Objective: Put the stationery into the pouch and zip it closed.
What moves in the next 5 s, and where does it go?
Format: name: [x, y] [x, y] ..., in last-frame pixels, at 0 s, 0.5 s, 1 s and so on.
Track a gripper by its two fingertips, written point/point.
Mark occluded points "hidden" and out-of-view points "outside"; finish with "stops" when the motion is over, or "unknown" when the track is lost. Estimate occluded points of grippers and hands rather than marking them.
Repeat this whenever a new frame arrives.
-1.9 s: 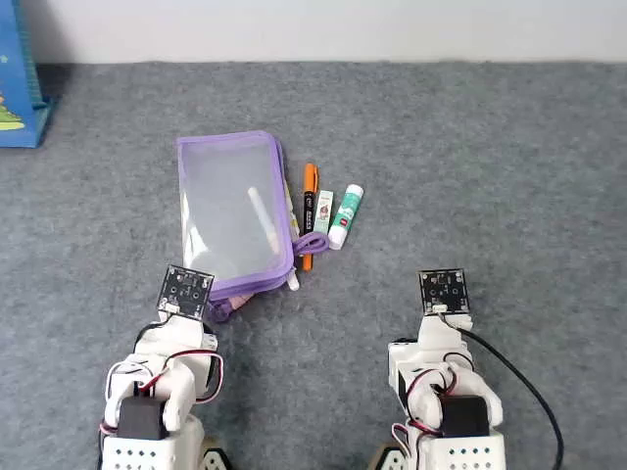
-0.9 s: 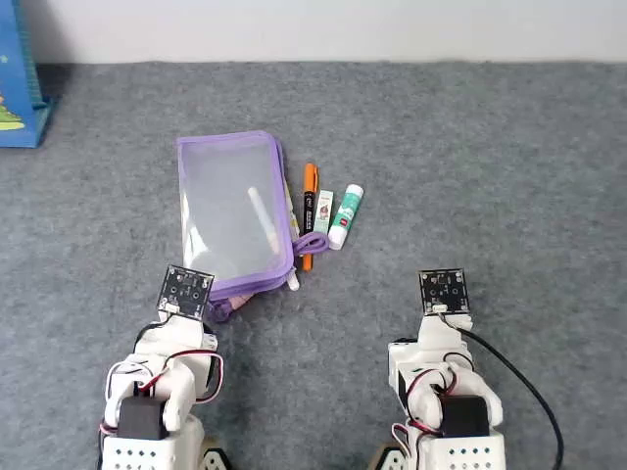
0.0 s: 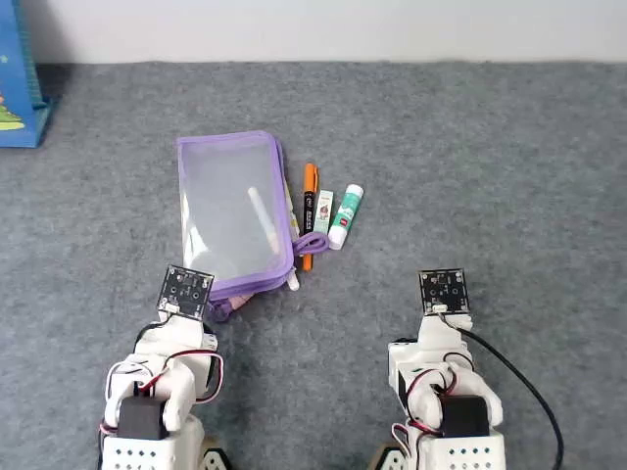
purple mesh zipper pouch: [234, 215] [234, 215] [234, 215] [234, 215] [234, 215] [234, 215] [234, 215] [239, 213] [250, 206] [258, 201] [260, 201]
left gripper: [186, 323]/[196, 326] [186, 323]/[196, 326] [160, 321]/[171, 323] [134, 323]/[145, 322] [114, 326]/[125, 324] [111, 327]/[122, 324] [111, 327]/[122, 324] [114, 326]/[125, 324] [117, 325]/[128, 323] stops
right gripper: [413, 341]/[425, 340] [413, 341]/[425, 340] [418, 342]/[428, 340] [411, 320]/[423, 316] [362, 300]/[381, 288] [326, 270]/[348, 255] [306, 248]/[328, 233] [325, 245]/[339, 235] [371, 242]/[380, 235] [435, 275]/[443, 268] [449, 278]/[465, 264]

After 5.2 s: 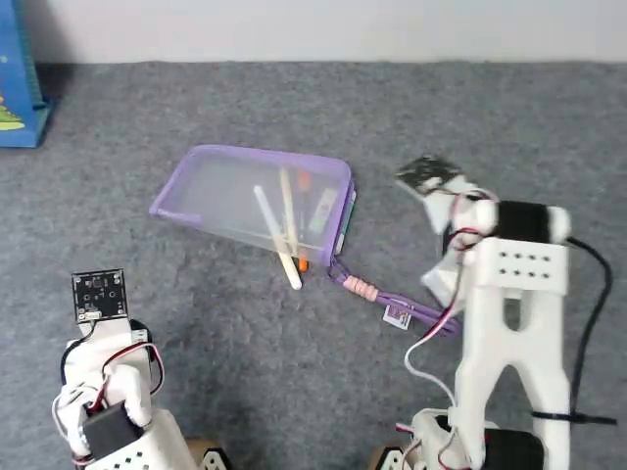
purple mesh zipper pouch: [260, 201] [260, 201] [260, 201] [256, 212] [254, 220] [252, 225] [251, 230] [245, 229] [236, 212] stops
left gripper: [119, 324]/[129, 322] [119, 324]/[129, 322] [119, 324]/[129, 322] [119, 324]/[129, 322] [142, 313]/[164, 316] [180, 294]/[222, 305] [219, 275]/[280, 294] [218, 270]/[275, 291] [206, 270]/[261, 289] [204, 273]/[257, 292] [205, 272]/[256, 295]
right gripper: [445, 272]/[465, 255] [340, 278]/[361, 258] [337, 278]/[353, 264] [333, 283]/[343, 275] [325, 287]/[332, 281] [314, 290]/[322, 284] [303, 293]/[311, 287] [296, 308]/[304, 302] [299, 313]/[307, 306] [299, 317]/[307, 310] [295, 330]/[303, 323]

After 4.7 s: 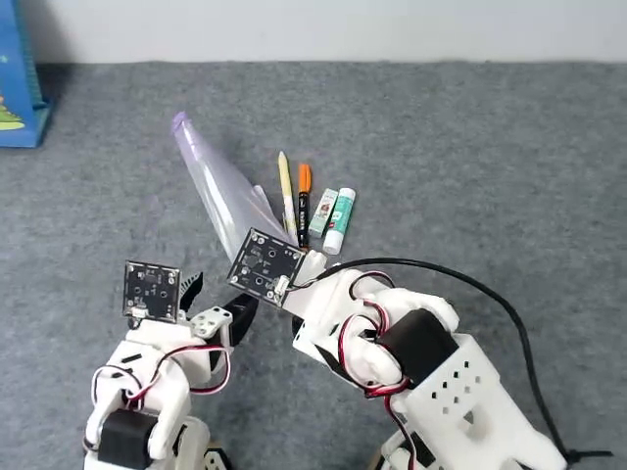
purple mesh zipper pouch: [233, 206] [241, 211] [246, 225] [257, 238] [283, 244] [290, 249] [267, 262] [234, 275] [214, 278] [206, 281] [206, 282]
green and white glue stick: [339, 221] [339, 221] [358, 225] [374, 227] stops
mint green eraser: [323, 213] [323, 213] [342, 218] [358, 223] stops
orange and black marker: [304, 216] [304, 216] [325, 227] [343, 235] stops
yellow pen: [288, 205] [288, 205] [314, 212] [336, 219] stops
pale blue and cream pen: [277, 237] [277, 237] [300, 253] [322, 265] stops
left gripper: [202, 272]/[256, 292] [208, 272]/[257, 298] [181, 272]/[208, 283] [167, 275]/[176, 274] [201, 288]/[219, 288] [207, 295]/[225, 295] [188, 299]/[200, 301] [164, 303]/[174, 305] [146, 295]/[155, 295] [136, 288]/[146, 288] [135, 287]/[145, 287]
right gripper: [299, 317]/[307, 310] [292, 339]/[300, 332] [321, 333]/[329, 326] [349, 334]/[357, 327] [357, 351]/[365, 344] [362, 339]/[379, 325] [358, 330]/[381, 311] [355, 325]/[380, 307] [389, 293]/[418, 282] [397, 262]/[425, 253] [378, 214]/[405, 208]

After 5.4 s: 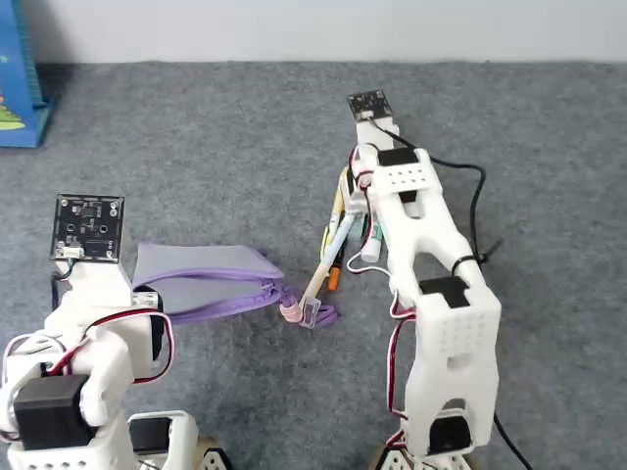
green and white glue stick: [375, 228] [399, 243] [409, 265] [418, 300] [399, 318] [334, 309] [280, 299] [254, 286] [227, 274] hidden hidden
mint green eraser: [360, 220] [367, 213] stops
right gripper: [363, 207]/[390, 201] [386, 221]/[409, 218] [394, 244]/[416, 242] [401, 270]/[427, 268] [382, 279]/[410, 273] [318, 272]/[344, 255] [264, 272]/[288, 247] [236, 265]/[258, 240] [208, 257]/[227, 233] [262, 249]/[284, 232] [336, 241]/[362, 233]

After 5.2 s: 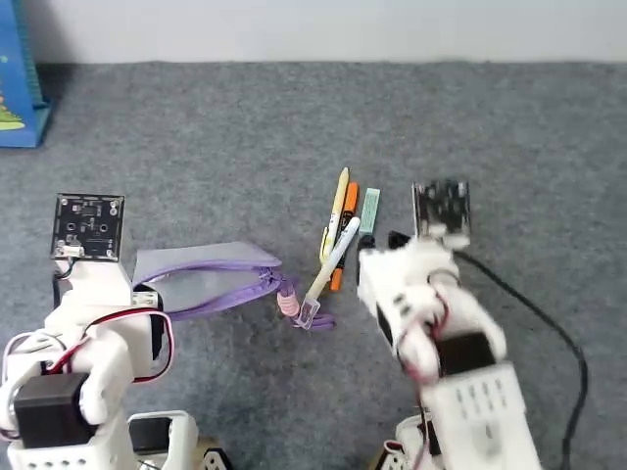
mint green eraser: [369, 212] [369, 212] [369, 212] [380, 214] [396, 243] [410, 275] [396, 305] [342, 284] [267, 273] [226, 276] [208, 275]
right gripper: [365, 238]/[393, 233] [364, 204]/[391, 201] [357, 200]/[383, 198] [377, 203]/[395, 205] [390, 229]/[410, 231] [400, 258]/[424, 258] [382, 284]/[406, 281] [324, 270]/[348, 259] [248, 268]/[267, 247] [207, 273]/[223, 249] [188, 271]/[204, 247]

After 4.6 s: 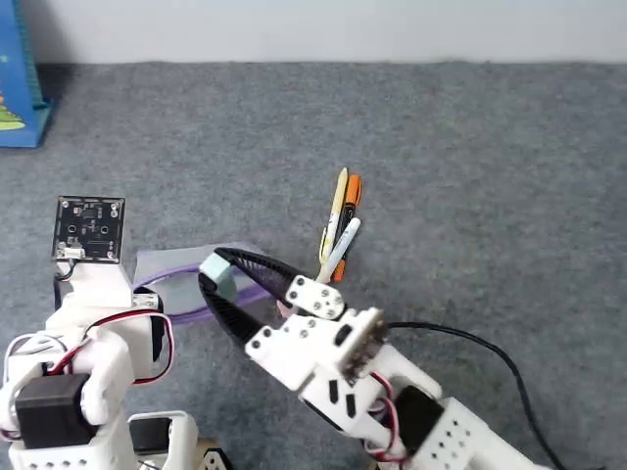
mint green eraser: [219, 277] [206, 274] [201, 285] hidden hidden hidden hidden hidden hidden hidden hidden
orange and black marker: [346, 228] [346, 228] [346, 228] [346, 228] [346, 228] [346, 228] [346, 228] [355, 227] [364, 226] [374, 221] [396, 196]
pale blue and cream pen: [328, 269] [328, 269] [328, 269] [328, 269] [328, 269] [328, 269] [352, 281] [355, 286] [358, 291] [353, 295] [352, 295]
right gripper: [201, 274]/[217, 250] [185, 270]/[201, 247] [239, 274]/[255, 255] [317, 263]/[332, 255] [358, 253]/[377, 251] [339, 226]/[360, 223] [336, 231]/[366, 232] [347, 229]/[370, 230] [359, 227]/[374, 227] [368, 222]/[382, 223] [387, 201]/[402, 203]

